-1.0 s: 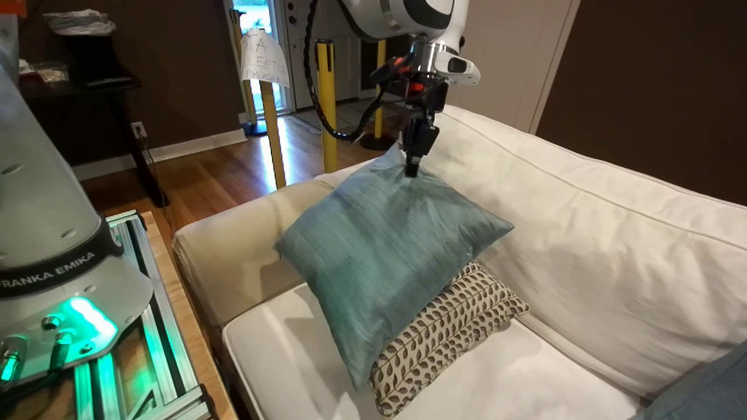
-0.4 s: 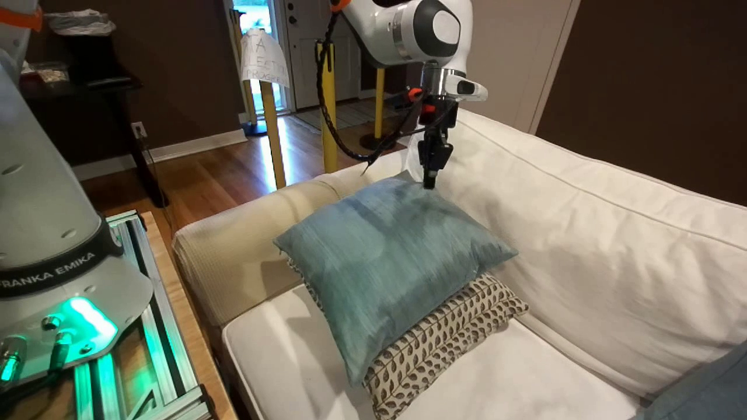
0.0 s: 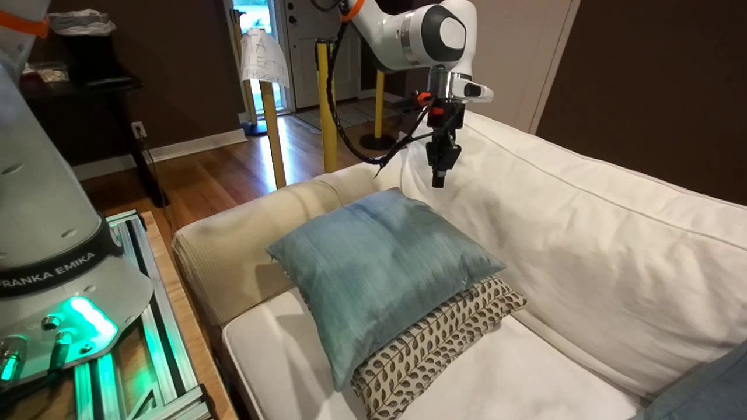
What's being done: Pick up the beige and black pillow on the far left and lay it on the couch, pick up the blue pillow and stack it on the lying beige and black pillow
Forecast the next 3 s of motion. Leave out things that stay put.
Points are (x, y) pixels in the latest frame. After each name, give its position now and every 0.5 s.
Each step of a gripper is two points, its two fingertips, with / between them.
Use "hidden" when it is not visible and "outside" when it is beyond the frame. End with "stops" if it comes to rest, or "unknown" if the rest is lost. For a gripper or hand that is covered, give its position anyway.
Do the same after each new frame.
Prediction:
gripper: (440, 188)/(439, 187) (451, 177)/(440, 174) (448, 147)/(426, 139) (419, 144)/(399, 134) (404, 138)/(384, 128) (392, 136)/(375, 124) (390, 135)/(374, 124)

